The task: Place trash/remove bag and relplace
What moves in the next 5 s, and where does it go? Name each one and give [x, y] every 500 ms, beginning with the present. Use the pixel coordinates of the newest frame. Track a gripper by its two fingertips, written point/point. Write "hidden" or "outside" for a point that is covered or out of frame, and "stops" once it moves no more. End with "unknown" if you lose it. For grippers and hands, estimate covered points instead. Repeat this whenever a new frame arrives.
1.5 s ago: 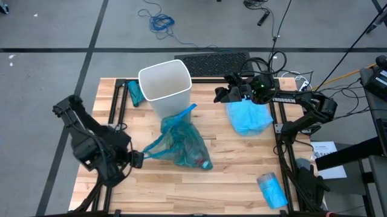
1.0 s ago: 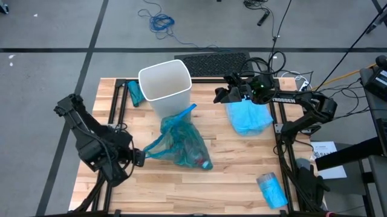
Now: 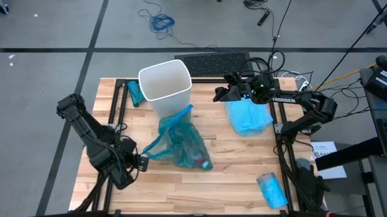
green trash bag with blue drawstrings: [182, 142] [182, 138] [182, 133] [182, 130] [182, 130] [183, 130] [183, 130] [184, 130] [187, 130] [189, 130] [190, 131]
robot's left gripper: [138, 159]/[141, 159] [150, 141]/[150, 141] [153, 121]/[153, 121] [155, 107]/[155, 107] [157, 105]/[157, 105] [159, 104]/[159, 104] [164, 102]/[164, 102] [166, 104]/[166, 104] [170, 104]/[170, 104] [182, 107]/[182, 107] [194, 105]/[194, 105]
robot's right gripper: [220, 99]/[214, 100] [220, 100]/[214, 101] [216, 93]/[211, 93] [219, 87]/[215, 88] [219, 88]/[216, 89] [215, 105]/[211, 105] [209, 101]/[206, 101] [207, 103]/[205, 103] [209, 100]/[205, 100] [208, 105]/[204, 106] [205, 103]/[201, 103]

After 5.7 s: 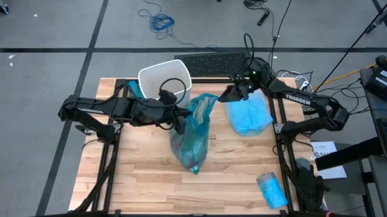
green trash bag with blue drawstrings: [192, 133] [191, 133] [191, 133] [192, 133] [192, 133] [193, 134] [194, 134] [194, 133] [195, 133] [197, 132] [200, 132]
robot's left gripper: [192, 112]/[192, 112] [192, 112]/[192, 112] [192, 107]/[192, 107] [194, 107]/[194, 107] [206, 111]/[206, 111] [199, 107]/[199, 107] [203, 104]/[203, 104] [204, 107]/[204, 107] [201, 111]/[201, 111] [201, 109]/[201, 109] [210, 111]/[210, 111]
robot's right gripper: [220, 100]/[218, 100] [219, 97]/[217, 97] [214, 111]/[212, 111] [212, 106]/[210, 107] [207, 109]/[203, 110] [209, 112]/[204, 113] [205, 112]/[200, 113] [202, 108]/[199, 108] [203, 106]/[199, 107] [205, 104]/[200, 105] [204, 103]/[198, 103]

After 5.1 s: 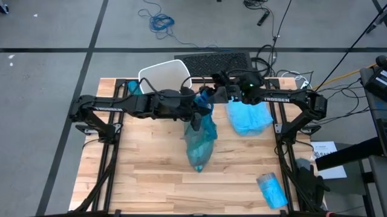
green trash bag with blue drawstrings: [200, 131] [206, 125] [207, 124] [208, 122] [212, 120] [215, 117] [214, 116] [211, 116] [209, 115] [217, 118] [227, 122]
robot's left gripper: [211, 112]/[211, 112] [209, 108]/[209, 108] [210, 112]/[210, 112] [207, 113]/[207, 114] [206, 119]/[207, 121] [200, 117]/[201, 118] [198, 103]/[198, 103] [202, 121]/[204, 125] [204, 119]/[205, 120] [211, 130]/[211, 130] [212, 134]/[212, 134]
robot's right gripper: [206, 100]/[199, 100] [216, 98]/[207, 99] [221, 95]/[211, 95] [220, 92]/[211, 93] [223, 89]/[213, 90] [228, 86]/[217, 87] [222, 90]/[212, 90] [222, 88]/[212, 88] [225, 86]/[214, 86] [229, 84]/[217, 84] [231, 84]/[219, 84]

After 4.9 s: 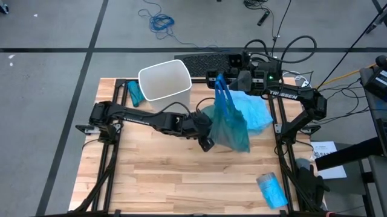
green trash bag with blue drawstrings: [226, 121] [231, 124] [206, 120] [197, 124] [204, 126] [204, 124] [204, 121] [204, 119] [204, 119] [211, 119] [218, 120]
robot's left gripper: [211, 133]/[211, 133] [211, 136]/[211, 136] [201, 124]/[201, 124] [199, 123]/[199, 123] [192, 116]/[192, 116] [194, 117]/[200, 125] [194, 108]/[204, 120] [195, 103]/[205, 116] [197, 104]/[205, 120] [206, 105]/[212, 117] [213, 114]/[213, 114]
robot's right gripper: [231, 84]/[219, 84] [231, 85]/[219, 85] [230, 89]/[219, 88] [209, 97]/[209, 97] [214, 97]/[214, 97] [214, 97]/[214, 97] [213, 96]/[213, 96] [213, 95]/[213, 95] [211, 92]/[211, 92] stops

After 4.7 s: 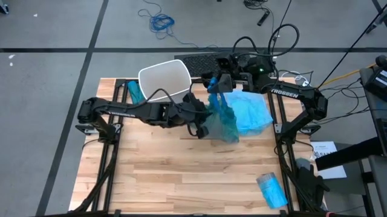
green trash bag with blue drawstrings: [216, 119] [220, 121] [219, 122] [214, 120] [209, 118] [211, 122] [207, 120] [203, 119] stops
robot's left gripper: [211, 111]/[212, 113] [216, 118]/[216, 118] [218, 124]/[218, 124] [207, 111]/[207, 112] [206, 123]/[207, 126] [195, 123]/[202, 131] [190, 130]/[196, 141] [182, 109]/[187, 116] [195, 102]/[195, 102] [199, 100]/[199, 102] [197, 90]/[203, 101]

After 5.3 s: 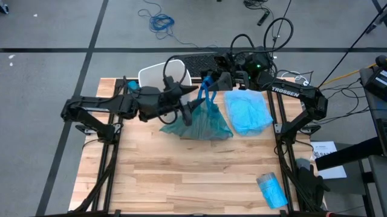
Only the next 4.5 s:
green trash bag with blue drawstrings: [201, 118] [201, 117] [201, 117] [199, 117] [194, 113] [186, 110] [179, 108] [169, 104] [166, 101] [165, 99]
robot's left gripper: [199, 87]/[205, 98] [195, 75]/[203, 85] [203, 78]/[206, 86] [205, 82]/[205, 82] [197, 75]/[197, 75] [187, 69]/[187, 69] [185, 67]/[185, 67] [173, 53]/[173, 53] [172, 52]/[172, 52] [165, 45]/[165, 45]
robot's right gripper: [208, 88]/[202, 87] [206, 93]/[200, 92] [203, 96]/[198, 95] [201, 97]/[196, 96] [201, 92]/[197, 91] [204, 92]/[197, 90] [201, 93]/[196, 91] [200, 102]/[196, 99] [194, 102]/[192, 98] [193, 101]/[191, 96]

